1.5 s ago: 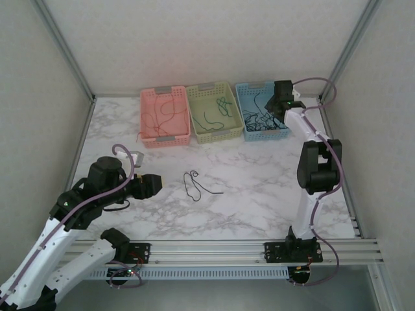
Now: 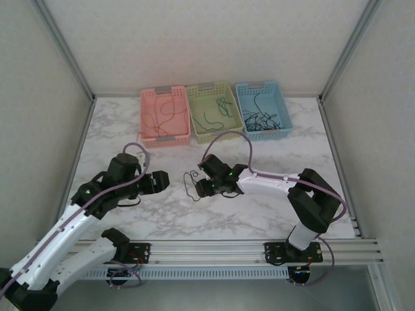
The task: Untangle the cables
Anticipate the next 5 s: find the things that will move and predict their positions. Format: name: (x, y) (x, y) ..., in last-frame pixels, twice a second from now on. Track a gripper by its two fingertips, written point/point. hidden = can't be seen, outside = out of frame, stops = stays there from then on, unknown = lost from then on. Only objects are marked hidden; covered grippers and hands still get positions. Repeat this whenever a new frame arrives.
thin black cable: (197, 185) (197, 185) (202, 177) (218, 159) (240, 135) (258, 115) stops
robot's left gripper: (151, 176)/(166, 173) (156, 178)/(170, 175) (156, 178)/(170, 175) (138, 166)/(154, 164) (132, 170)/(149, 169) (131, 170)/(148, 169) (122, 164)/(142, 160) (123, 151)/(148, 145) (106, 153)/(129, 146) (114, 151)/(136, 146) (115, 148)/(137, 144)
robot's right gripper: (198, 183)/(207, 181) (202, 189)/(212, 185) (209, 185)/(209, 185) (236, 144)/(236, 144) (265, 104)/(265, 104) (260, 99)/(270, 104) (276, 117)/(288, 123) (287, 145)/(307, 156) (291, 154)/(310, 164) (285, 147)/(303, 154) (281, 145)/(302, 152)

